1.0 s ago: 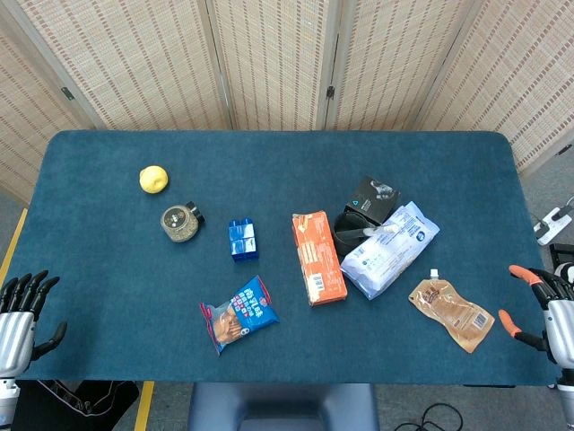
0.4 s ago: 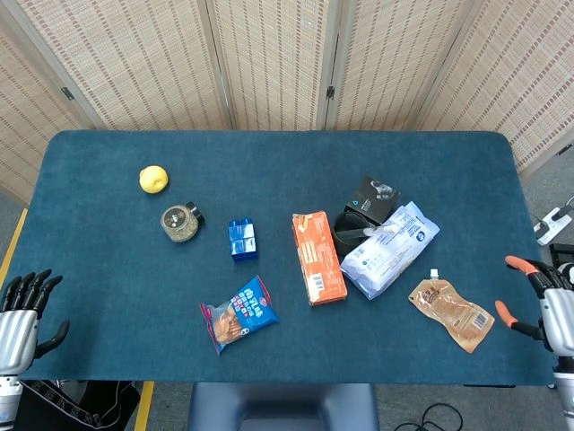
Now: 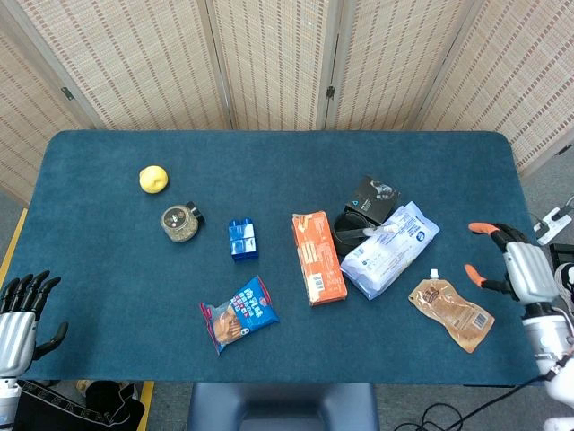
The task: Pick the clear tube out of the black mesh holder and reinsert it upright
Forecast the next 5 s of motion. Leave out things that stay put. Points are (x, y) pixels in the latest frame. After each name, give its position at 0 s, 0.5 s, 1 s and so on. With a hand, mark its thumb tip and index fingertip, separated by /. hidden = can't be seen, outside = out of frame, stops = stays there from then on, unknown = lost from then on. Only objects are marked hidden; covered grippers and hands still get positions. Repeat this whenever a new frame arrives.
clear tube with white cap: (367, 233) (367, 233) (367, 233) (367, 233) (365, 230) (370, 225) (398, 219) (419, 219) (424, 222) (436, 217) (431, 216)
right robot hand: (466, 267)/(470, 226) (404, 247)/(404, 214) (380, 242)/(379, 221) (374, 238)/(374, 223) (370, 234)/(370, 222) (374, 229)/(374, 216) (403, 224)/(402, 210) (424, 225)/(424, 210) (427, 228)/(428, 213) (438, 224)/(439, 208) (434, 223)/(437, 207)

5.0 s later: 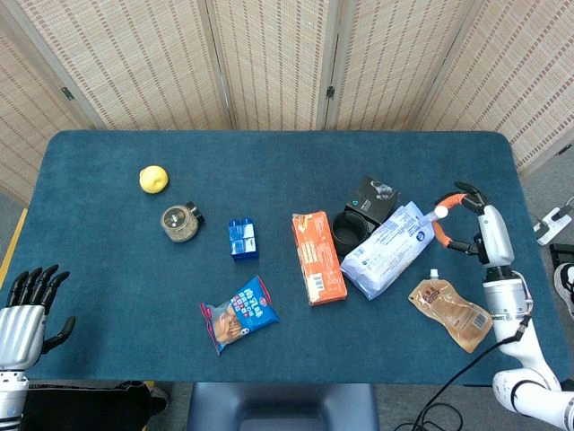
clear tube with white cap: (431, 216) (433, 216) (432, 214) (429, 214) (429, 214) (413, 210) (380, 206) (358, 210) (349, 216) stops
right robot hand: (434, 223)/(437, 207) (435, 222)/(436, 207) (433, 220)/(435, 205) (431, 220)/(432, 205) (430, 220)/(432, 204) (414, 217)/(418, 201) (383, 210)/(390, 194) (362, 214)/(366, 199) (353, 221)/(357, 199) (381, 228)/(388, 185) (416, 231)/(429, 178)

